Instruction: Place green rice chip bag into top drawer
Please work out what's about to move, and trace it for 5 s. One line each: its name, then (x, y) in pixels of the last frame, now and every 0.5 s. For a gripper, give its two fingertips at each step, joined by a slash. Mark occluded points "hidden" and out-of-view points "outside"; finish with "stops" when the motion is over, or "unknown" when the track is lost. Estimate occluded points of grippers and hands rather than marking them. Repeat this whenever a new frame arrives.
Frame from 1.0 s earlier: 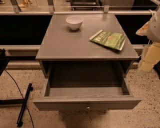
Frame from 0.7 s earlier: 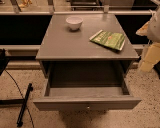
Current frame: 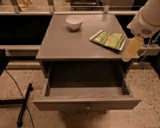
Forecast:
green rice chip bag: (109, 40) (109, 40) (109, 40) (109, 40) (109, 40) (107, 39) (103, 38) (97, 40) (95, 46) (96, 59) (91, 74)
robot gripper with yellow fingers: (125, 60)/(127, 27) (122, 58)/(125, 28) (119, 57)/(122, 30) (116, 57)/(119, 34) (114, 57)/(115, 37) (112, 49)/(112, 45) (107, 45)/(108, 42) (105, 41)/(106, 38) (104, 36)/(104, 34) (102, 45)/(102, 42) (95, 63)/(95, 60)

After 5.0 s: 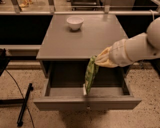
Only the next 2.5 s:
green rice chip bag: (91, 74) (91, 82) (92, 84) (93, 85) (93, 86) (96, 89)
robot gripper with yellow fingers: (95, 63)/(95, 60) (95, 73)/(96, 70) (98, 77)/(99, 75) (100, 80)/(101, 77) (100, 81)/(101, 76) (100, 92)/(105, 67)

